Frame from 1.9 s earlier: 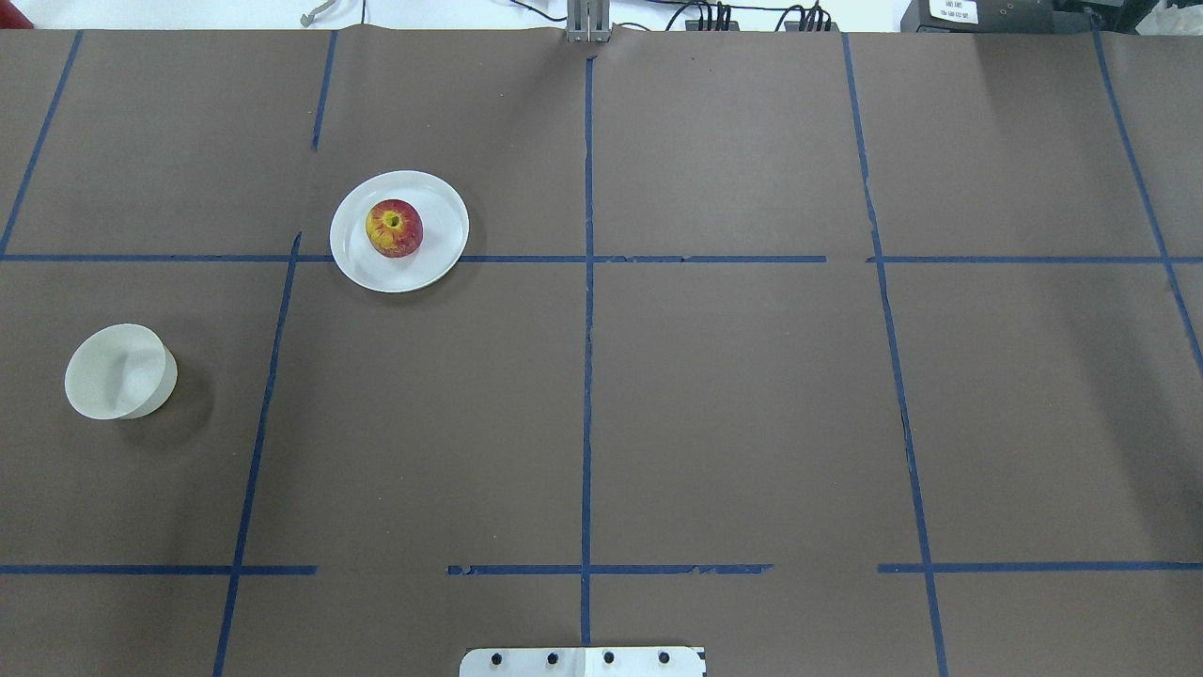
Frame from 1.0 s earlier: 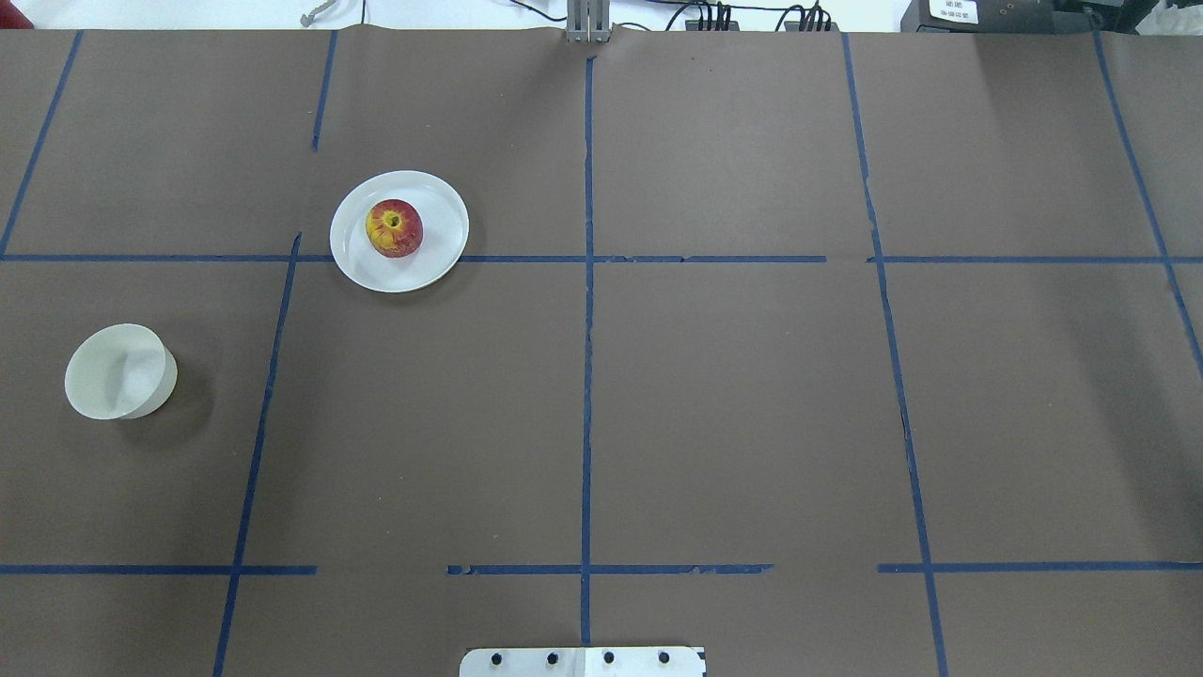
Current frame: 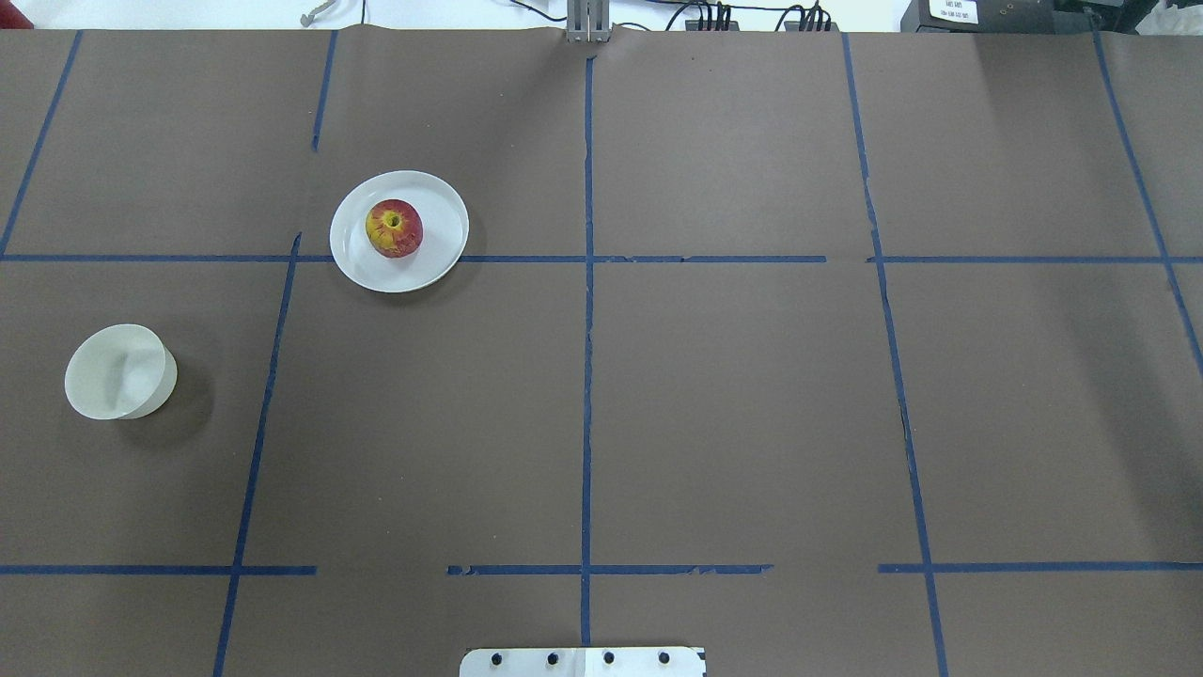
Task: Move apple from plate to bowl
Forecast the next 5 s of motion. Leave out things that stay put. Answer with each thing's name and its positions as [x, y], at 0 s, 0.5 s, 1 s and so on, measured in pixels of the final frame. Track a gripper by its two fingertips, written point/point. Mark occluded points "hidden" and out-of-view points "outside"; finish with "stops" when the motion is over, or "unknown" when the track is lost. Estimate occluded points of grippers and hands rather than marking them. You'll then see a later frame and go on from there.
red-yellow apple: [393, 228] [393, 228] [393, 228] [393, 228] [393, 228] [393, 228] [393, 228] [393, 228] [395, 228] [361, 199] [243, 197]
robot's left gripper: outside/[59, 256] [231, 274]/[305, 275] [348, 252]/[417, 255] [363, 216]/[429, 219] [350, 196]/[416, 200] [351, 198]/[416, 202] [355, 204]/[418, 208] [365, 215]/[425, 220] [374, 228]/[427, 233] [346, 197]/[393, 199] [202, 205]/[251, 212]

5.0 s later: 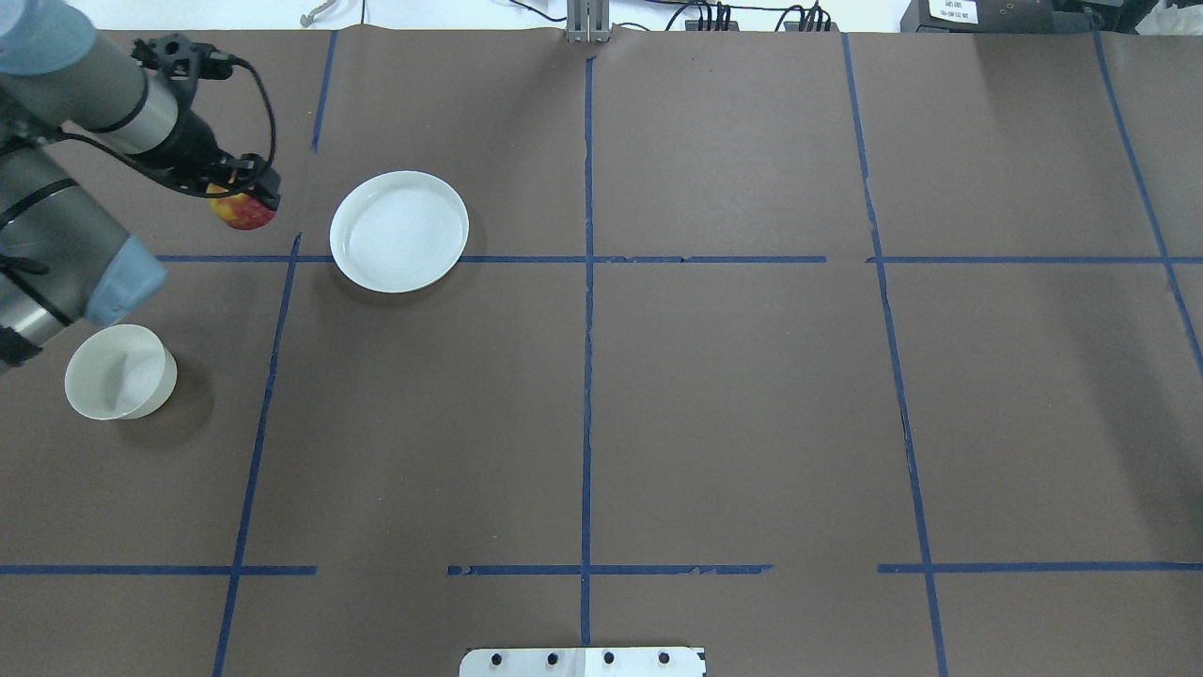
red-yellow apple: [243, 197] [183, 239] [124, 281] [65, 323] [81, 348] [100, 370] [101, 377] [110, 379] [117, 383] stops
robot's left gripper: [202, 205]/[251, 212] [61, 273]/[114, 282] [40, 310]/[93, 318] [46, 322]/[98, 329] [65, 346]/[115, 351] [86, 370]/[135, 375] [89, 377]/[138, 381] [100, 377]/[148, 382] [97, 374]/[155, 380] [87, 371]/[152, 379] [23, 335]/[96, 345]

